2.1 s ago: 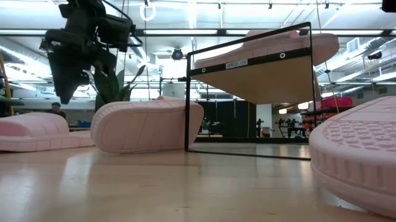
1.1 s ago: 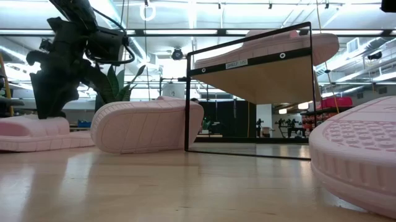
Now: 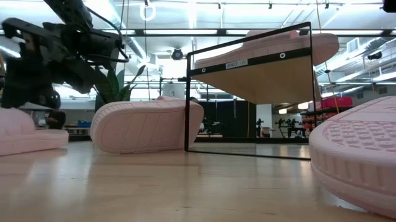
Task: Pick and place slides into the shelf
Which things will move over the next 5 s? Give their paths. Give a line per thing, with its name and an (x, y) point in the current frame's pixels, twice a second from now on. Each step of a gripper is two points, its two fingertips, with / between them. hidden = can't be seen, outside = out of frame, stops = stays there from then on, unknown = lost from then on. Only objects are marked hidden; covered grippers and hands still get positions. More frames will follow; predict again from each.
pink slide sandal: (14, 134) (25, 97) (99, 10) (191, 0) (241, 10) (268, 15) (280, 33) (283, 35) (288, 44) stops
robot's left gripper: (2, 109)/(2, 108) (34, 65)/(34, 65) outside outside outside outside (267, 21)/(267, 21) (267, 22)/(267, 22) (271, 27)/(271, 26) (274, 31)/(274, 31) (272, 34)/(272, 34)

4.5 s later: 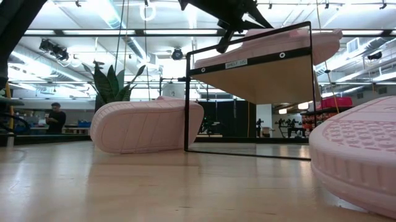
pink slide sandal: (290, 47) (290, 46) (289, 58) (290, 60) (291, 61) stops
robot's left gripper: (274, 31)/(274, 31) (272, 34)/(272, 34) (273, 44)/(273, 44) (273, 44)/(276, 41) (271, 46)/(277, 37) (239, 36)/(247, 25) (206, 28)/(214, 19) (169, 16)/(178, 9) (141, 25)/(151, 19) (113, 37)/(122, 30) (69, 57)/(74, 52)

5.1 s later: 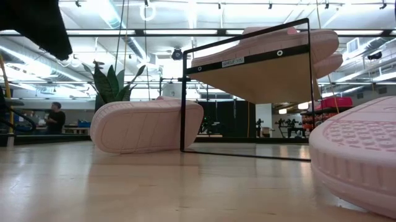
pink slide sandal: (147, 126) (147, 126) (147, 126) (147, 126) (147, 126) (147, 126) (147, 126) (148, 125) (134, 104) (132, 44) (161, 25)
robot's left gripper: (64, 60)/(68, 56) (99, 49)/(99, 51) (102, 65)/(102, 65) (128, 68)/(127, 68) (143, 74)/(142, 75) (148, 93)/(140, 96) (159, 110)/(152, 119) (157, 123)/(157, 124) (144, 107)/(144, 107) (139, 46)/(139, 46) (164, 7)/(165, 7)

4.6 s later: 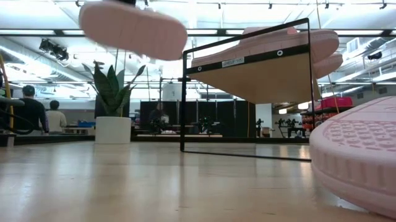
pink slide sandal: (133, 30) (168, 23) (204, 17) (219, 10) (225, 31) (236, 16) (247, 3) (250, 1) (250, 1) (249, 1) (245, 1)
robot's left gripper: (143, 35)/(143, 35) (171, 5)/(171, 5) (195, 23)/(195, 22) (212, 16)/(213, 15) (213, 47)/(214, 46) (219, 35)/(220, 34) (233, 9)/(234, 8) outside outside outside outside
robot's right gripper: outside outside outside outside (379, 3)/(379, 5) outside outside outside outside outside outside

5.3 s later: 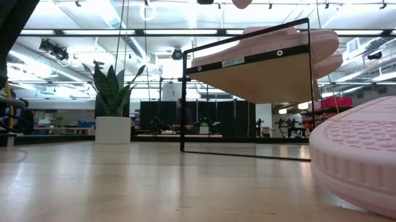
pink slide sandal: (242, 1) (242, 1) (242, 1) (241, 1) (242, 1) (241, 1) (238, 1) (241, 2) (252, 2) (263, 2) (268, 2)

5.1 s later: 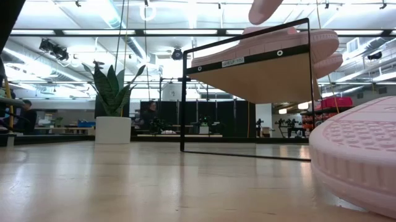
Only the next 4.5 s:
pink slide sandal: (269, 2) (280, 12) (276, 32) (273, 49) (273, 48) (262, 40) (270, 47) hidden hidden hidden
robot's right gripper: outside outside (304, 14)/(308, 17) (301, 29)/(304, 32) (297, 30)/(300, 33) (280, 24)/(282, 28) (289, 22)/(291, 25) (292, 43)/(293, 47) (294, 55)/(295, 59) (296, 63)/(298, 67)

